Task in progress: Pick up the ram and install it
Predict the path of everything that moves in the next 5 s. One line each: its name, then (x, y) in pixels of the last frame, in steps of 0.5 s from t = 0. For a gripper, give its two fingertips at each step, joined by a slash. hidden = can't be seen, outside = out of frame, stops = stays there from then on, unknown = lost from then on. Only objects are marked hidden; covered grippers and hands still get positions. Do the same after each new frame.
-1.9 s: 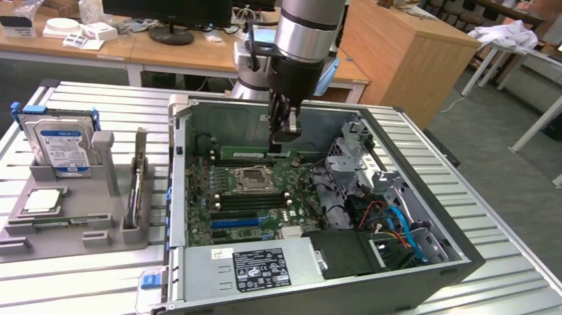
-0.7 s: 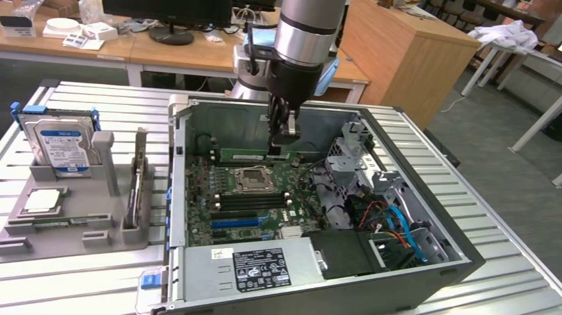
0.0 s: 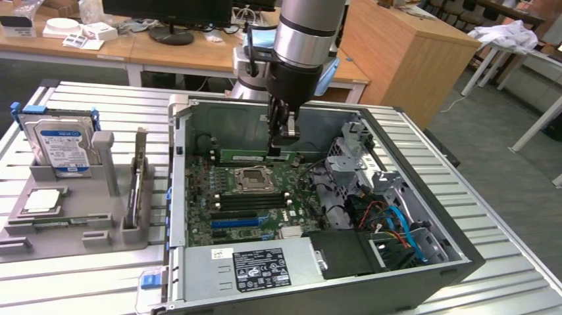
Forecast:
green RAM stick: (257, 157) (258, 157) (261, 157) (264, 157) (264, 157) (264, 158) (263, 160) (263, 161) (262, 164) stops
gripper: (271, 153)/(271, 154) (271, 153)/(271, 154) (273, 154)/(274, 154) (277, 154)/(277, 154) (277, 154)/(277, 154) (277, 154)/(277, 154) (276, 156)/(277, 156) (276, 158)/(276, 158) (275, 160)/(275, 161) stops

